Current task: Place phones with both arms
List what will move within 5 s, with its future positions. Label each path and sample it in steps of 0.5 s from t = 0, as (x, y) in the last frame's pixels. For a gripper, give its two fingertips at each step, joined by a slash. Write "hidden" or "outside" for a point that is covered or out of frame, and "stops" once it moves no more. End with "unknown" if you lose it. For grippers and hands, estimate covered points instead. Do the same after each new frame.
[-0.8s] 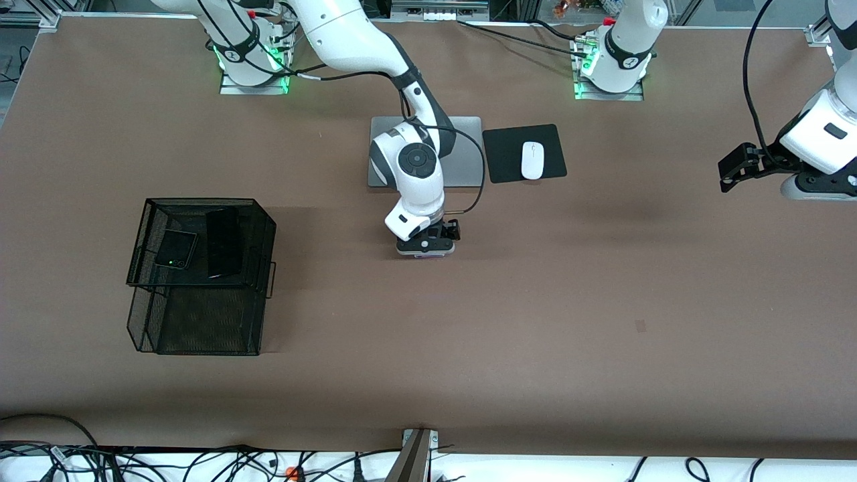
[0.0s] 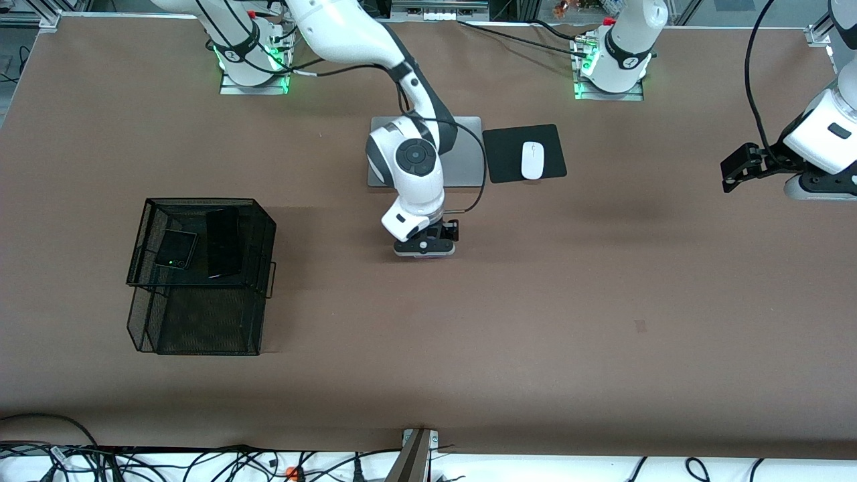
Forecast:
lavender flip phone: (430, 241) (381, 233) (264, 261) (181, 287) (192, 308) stops
robot's right gripper: (413, 246)/(444, 245) (356, 231)/(393, 232) (239, 269)/(277, 269) (152, 299)/(190, 295) (175, 314)/(208, 311) (176, 316)/(211, 313) (171, 313)/(209, 310) (119, 263)/(165, 257) (101, 218)/(151, 213) (69, 176)/(121, 175) (38, 157)/(93, 159)

